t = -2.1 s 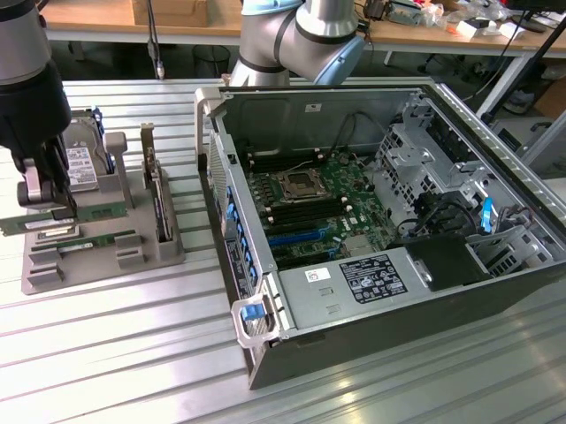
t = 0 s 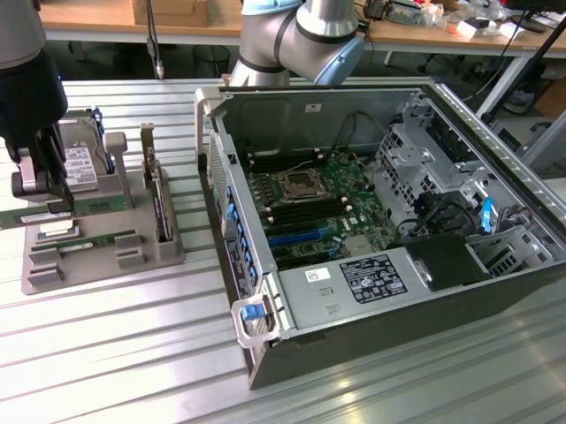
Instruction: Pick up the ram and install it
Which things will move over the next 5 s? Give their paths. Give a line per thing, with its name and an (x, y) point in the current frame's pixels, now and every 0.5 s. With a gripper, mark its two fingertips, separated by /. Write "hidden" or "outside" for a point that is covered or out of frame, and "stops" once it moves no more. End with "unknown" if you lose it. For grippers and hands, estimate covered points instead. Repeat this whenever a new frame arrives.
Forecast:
green RAM stick: (60, 213) (60, 211) (59, 210) (58, 208) (57, 206) (57, 205) (56, 203) (55, 202) (54, 200) (53, 199) (52, 196)
gripper: (64, 205)/(63, 206) (63, 204)/(63, 205) (62, 202)/(62, 203) (62, 201)/(62, 202) (61, 199)/(61, 200) (60, 198)/(60, 199) (60, 197)/(60, 198) (59, 195)/(59, 196) (58, 193)/(58, 194) (57, 191)/(57, 192) (56, 189)/(56, 190)

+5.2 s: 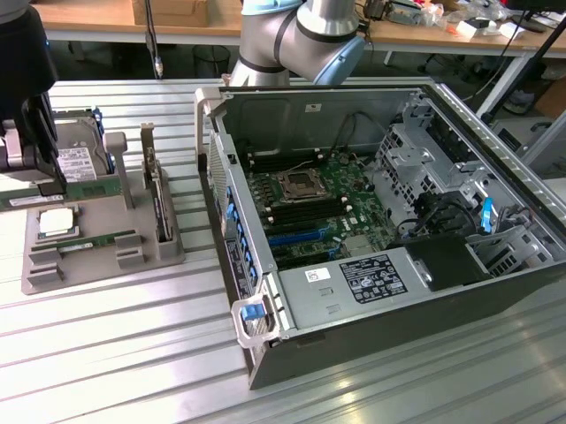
green RAM stick: (51, 195) (50, 193) (49, 191) (48, 189) (47, 186) (46, 184) (44, 181) (43, 178) (42, 175) stops
gripper: (55, 188)/(55, 189) (54, 186)/(54, 187) (53, 183)/(53, 184) (53, 182)/(52, 183) (51, 179)/(51, 180) (50, 176)/(50, 177) (49, 174)/(49, 175) (47, 171)/(47, 172) (46, 168)/(46, 169) stops

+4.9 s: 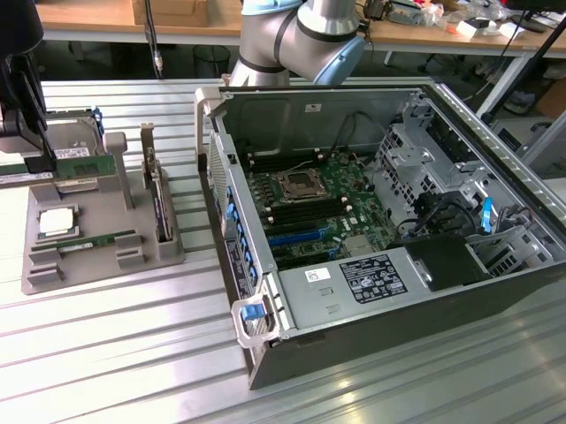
green RAM stick: (41, 172) (40, 171) (39, 169) (38, 167) (37, 165) (36, 163) (35, 161) (34, 159) (36, 159) stops
gripper: (45, 165)/(44, 166) (44, 163)/(44, 164) (43, 162)/(43, 163) (42, 160)/(42, 161) (41, 158)/(41, 159) (40, 156)/(40, 157) (40, 154)/(40, 155) stops

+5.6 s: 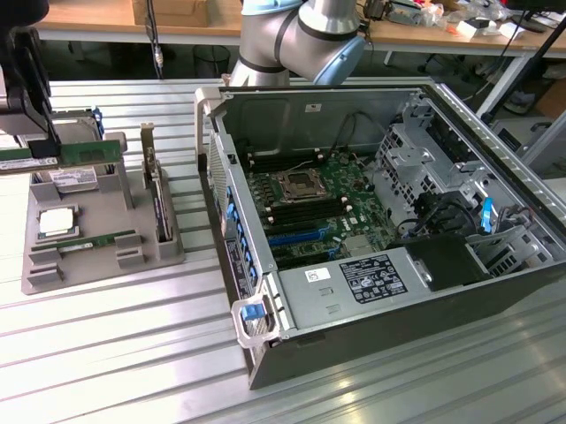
green RAM stick: (42, 158) (48, 158) (53, 158) (58, 158) (59, 158) (62, 158) (64, 157) (67, 157) (69, 157) stops
gripper: (49, 150)/(48, 151) (56, 150)/(56, 151) (61, 149)/(61, 150) (63, 149)/(63, 150) (65, 149)/(65, 150) (67, 149)/(67, 150) (70, 149)/(70, 150) (73, 149)/(73, 150) (75, 149)/(75, 150) (77, 149)/(77, 150) (79, 148)/(79, 150)

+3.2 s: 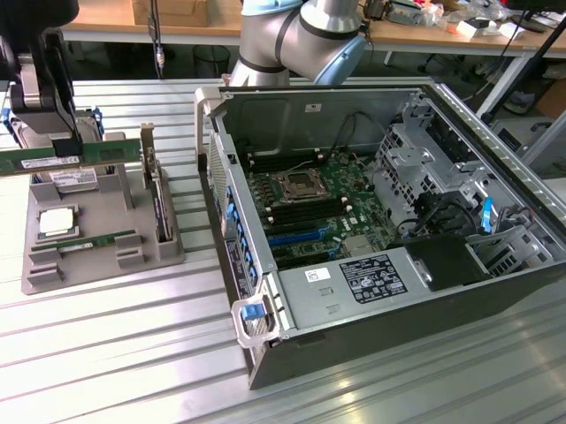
green RAM stick: (65, 157) (68, 157) (70, 157) (72, 157) (74, 157) (78, 157) (82, 157) (85, 157) (90, 156) (94, 156) (98, 155)
gripper: (72, 149)/(72, 150) (73, 149)/(73, 150) (76, 149)/(76, 150) (78, 149)/(78, 150) (81, 148)/(81, 150) (84, 148)/(84, 149) (87, 148)/(87, 149) (92, 148)/(92, 149) (96, 147)/(96, 149) (101, 147)/(101, 148) (105, 147)/(105, 148)

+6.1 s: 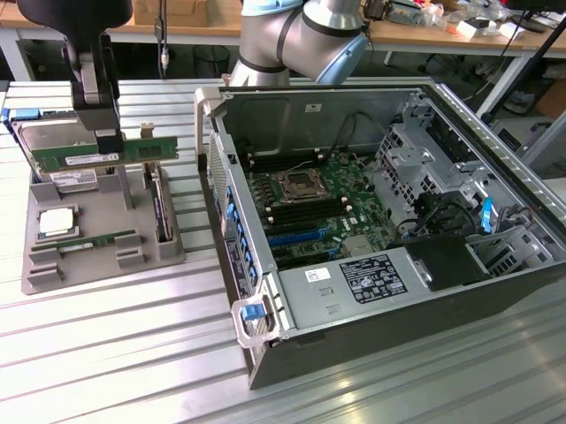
green RAM stick: (106, 155) (111, 154) (116, 154) (121, 153) (126, 153) (129, 153) (134, 152) (139, 151) (144, 151) (149, 150) (154, 150)
gripper: (113, 146)/(113, 147) (117, 146)/(118, 147) (122, 146)/(122, 147) (126, 145)/(126, 146) (131, 145)/(131, 146) (134, 145)/(135, 146) (138, 144)/(138, 145) (145, 143)/(145, 144) (150, 143)/(151, 144) (155, 142)/(155, 143) (159, 142)/(160, 143)

